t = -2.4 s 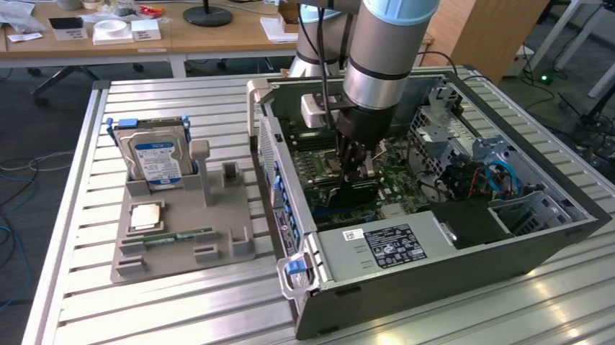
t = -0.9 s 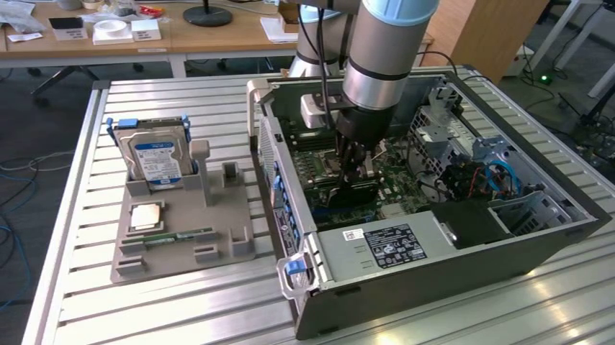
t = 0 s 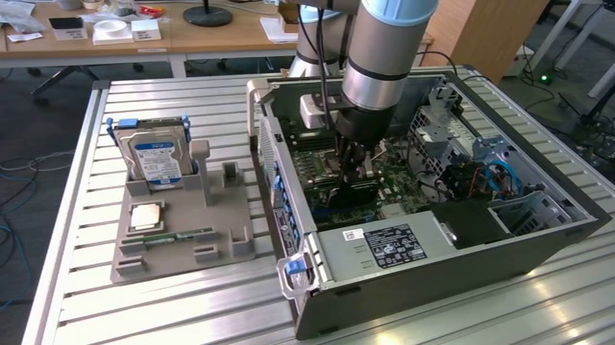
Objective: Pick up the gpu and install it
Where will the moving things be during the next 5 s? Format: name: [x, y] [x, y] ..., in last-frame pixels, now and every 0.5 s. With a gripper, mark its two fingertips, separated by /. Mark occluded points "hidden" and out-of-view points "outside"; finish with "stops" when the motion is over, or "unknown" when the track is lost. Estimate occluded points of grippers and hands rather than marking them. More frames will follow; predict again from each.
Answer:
gripper: [296, 188]/[297, 188] [296, 188]/[296, 188] [295, 188]/[295, 188] [294, 189]/[294, 189] [293, 189]/[294, 189] [293, 189]/[294, 189] [294, 185]/[294, 185] [294, 181]/[294, 181] [295, 175]/[295, 175] stops

